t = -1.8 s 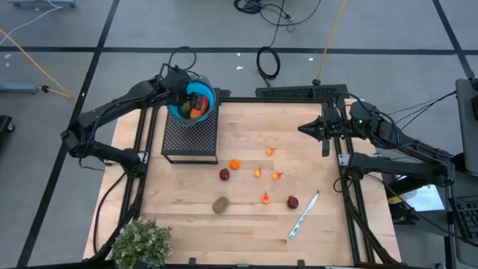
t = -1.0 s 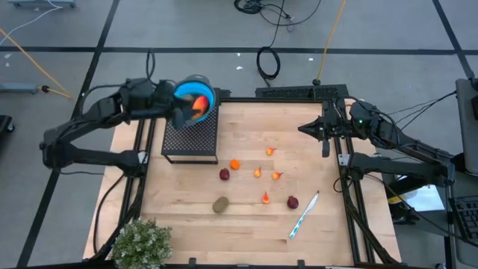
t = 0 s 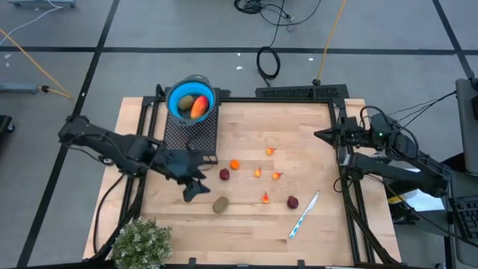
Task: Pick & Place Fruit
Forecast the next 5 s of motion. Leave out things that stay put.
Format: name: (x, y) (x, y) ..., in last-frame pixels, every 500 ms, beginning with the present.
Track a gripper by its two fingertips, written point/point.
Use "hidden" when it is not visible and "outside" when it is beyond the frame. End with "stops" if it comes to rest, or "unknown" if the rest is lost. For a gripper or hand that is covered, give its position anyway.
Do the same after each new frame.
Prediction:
brown kiwi: (220, 205) (220, 205) hidden hidden hidden hidden hidden hidden hidden (229, 196) (187, 212)
robot's left gripper: (206, 179)/(210, 191) (209, 198)/(218, 208) (222, 209)/(232, 216) (221, 195)/(231, 204) (219, 193)/(228, 203) (216, 201)/(225, 211) (216, 202)/(225, 212) (217, 206)/(223, 212) (247, 208)/(250, 216) (241, 193)/(233, 209) (190, 215)/(178, 233)
robot's right gripper: (313, 134)/(313, 134) (307, 138)/(307, 138) (303, 143)/(303, 143) stops

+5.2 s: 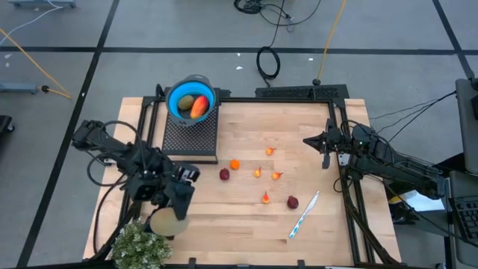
brown kiwi: (169, 222) (188, 175) (208, 151) (225, 141) (219, 117) (196, 98) (189, 100) (188, 103) (187, 105) stops
robot's left gripper: (178, 223)/(168, 240) (201, 170)/(190, 191) (209, 128)/(200, 139) (231, 140)/(235, 145) (222, 119)/(229, 122) (196, 100)/(204, 102) (183, 99)/(192, 104) (183, 102)/(190, 109) (184, 104)/(191, 111) (182, 106)/(188, 114) (182, 108)/(190, 116)

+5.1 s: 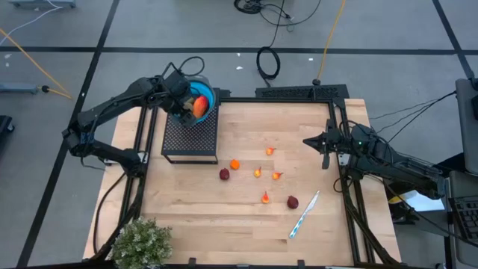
robot's left gripper: (182, 108)/(191, 117) (181, 96)/(192, 106) (199, 116)/(209, 126) (222, 156)/(231, 168) (228, 187)/(241, 196) (217, 187)/(233, 188) (217, 181)/(233, 182) (216, 175)/(232, 176) stops

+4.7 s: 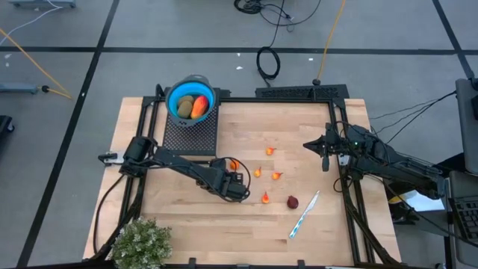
dark red pomegranate: hidden hidden hidden hidden hidden hidden (230, 182) (239, 203) (223, 245) (205, 256) (199, 229)
robot's left gripper: (213, 174)/(229, 175) (216, 174)/(231, 175) (218, 173)/(230, 174) (218, 176)/(228, 177) (217, 175)/(228, 177) (219, 177)/(226, 178) (223, 182)/(230, 185) (246, 195)/(248, 206) (236, 237)/(229, 252) (219, 253)/(210, 266) (192, 224)/(184, 243)

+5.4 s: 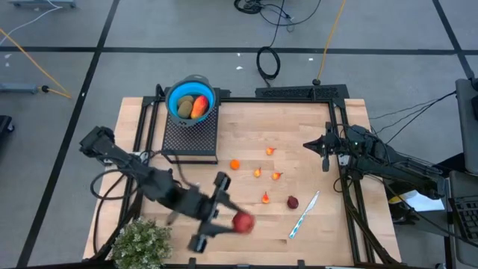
dark red pomegranate: (243, 223) (235, 174) (228, 126) (207, 91) (195, 82) (194, 85) hidden hidden hidden (195, 93) hidden
robot's left gripper: (246, 217)/(241, 233) (249, 177)/(253, 184) (229, 127)/(235, 132) (198, 88)/(206, 91) (190, 85)/(197, 87) (187, 95)/(195, 97) (189, 91)/(197, 94) (190, 92)/(197, 94) (190, 93)/(199, 97) (186, 80)/(199, 84) (208, 101)/(218, 111)

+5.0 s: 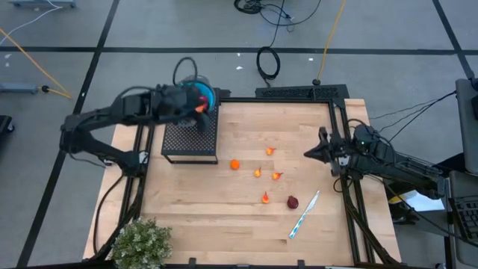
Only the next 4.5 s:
robot's left gripper: (208, 101)/(218, 111) (232, 132)/(237, 144) (234, 143)/(238, 155) (222, 137)/(224, 149) (200, 140)/(201, 154) (191, 151)/(189, 164) (188, 158)/(186, 172) (186, 158)/(183, 172) (186, 159)/(183, 172) (185, 163)/(179, 178)
robot's right gripper: (304, 155)/(304, 155) (307, 166)/(307, 166) (300, 172)/(300, 172) (288, 170)/(288, 170) (278, 176)/(278, 176) (272, 187)/(272, 187) (271, 200)/(271, 200) (288, 198)/(288, 198) (292, 197)/(291, 197) (297, 208)/(291, 200)

